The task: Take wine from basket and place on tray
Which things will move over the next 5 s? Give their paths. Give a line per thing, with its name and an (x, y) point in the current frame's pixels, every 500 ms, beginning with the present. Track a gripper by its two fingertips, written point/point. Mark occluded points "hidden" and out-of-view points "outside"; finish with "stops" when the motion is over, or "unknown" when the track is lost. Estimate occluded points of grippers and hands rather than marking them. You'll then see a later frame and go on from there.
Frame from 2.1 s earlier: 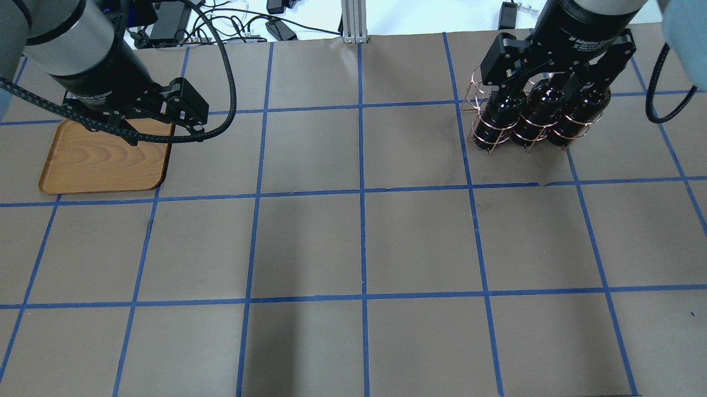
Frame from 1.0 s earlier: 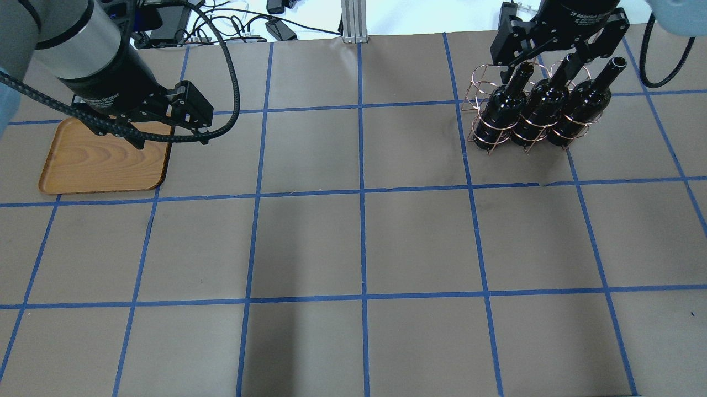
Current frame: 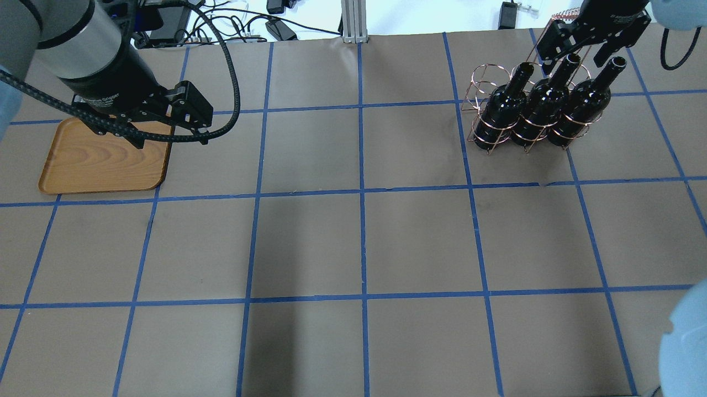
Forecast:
dark wine bottle: (544, 106) (544, 106) (544, 106) (549, 98) (559, 88) (561, 104) (525, 139) (451, 161) (385, 173) (340, 176) (308, 179)
robot's left gripper: (145, 143)/(204, 139) (146, 143)/(204, 138) (146, 143)/(205, 138) (146, 143)/(205, 139) (147, 144)/(205, 138) (147, 143)/(205, 138) (145, 142)/(204, 137) (135, 141)/(194, 135) (119, 138)/(178, 130) (106, 137)/(165, 127) (97, 134)/(155, 128)
robot's right gripper: (548, 70)/(597, 63) (544, 75)/(590, 69) (546, 77)/(581, 72) (556, 71)/(573, 69) (575, 49)/(594, 46) (593, 58)/(614, 56) (541, 103)/(562, 103) (452, 129)/(472, 130) (376, 145)/(394, 147) (333, 151)/(350, 155) (280, 154)/(296, 161)

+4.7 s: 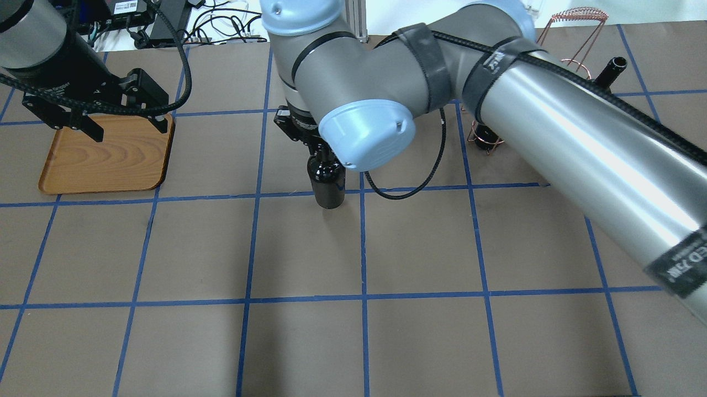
dark wine bottle: (326, 176) (299, 180) (272, 184) (258, 188) stops
robot's left gripper: (103, 136)/(162, 128) (90, 133)/(149, 128) (58, 135)/(117, 128) (55, 134)/(113, 127) (54, 134)/(112, 127) (52, 134)/(111, 127) (59, 132)/(118, 126) (114, 128)/(171, 121) (181, 132)/(234, 126) (213, 147)/(262, 143) (218, 158)/(260, 155)
robot's right gripper: (316, 150)/(333, 155) (264, 161)/(280, 169) (247, 167)/(262, 174) (245, 167)/(261, 174) (240, 169)/(269, 182) (233, 158)/(280, 179) (278, 128)/(332, 147) (386, 110)/(449, 117) (492, 97)/(562, 100) (508, 86)/(578, 90) (512, 63)/(581, 66)

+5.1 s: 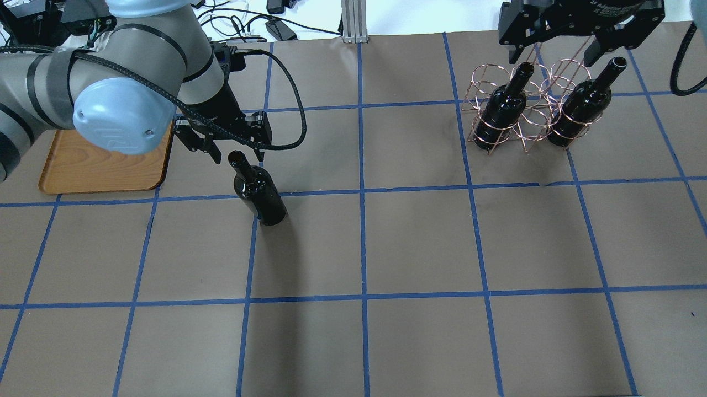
dark wine bottle: (258, 191) (258, 191) (255, 183) (224, 155) (159, 118) (97, 114) (74, 122) (80, 125) stops
robot's left gripper: (219, 159)/(260, 157) (226, 167)/(256, 165) (232, 164)/(249, 163) (204, 124)/(222, 123) (118, 86)/(135, 87) (43, 83)/(60, 84) (27, 95)/(42, 96) (35, 101)/(49, 102) (27, 102)/(49, 104) (8, 93)/(51, 95) (25, 91)/(74, 89)
robot's right gripper: (513, 58)/(582, 61) (511, 54)/(579, 57) (509, 67)/(577, 70) (502, 82)/(570, 86) (504, 87)/(572, 89) stops

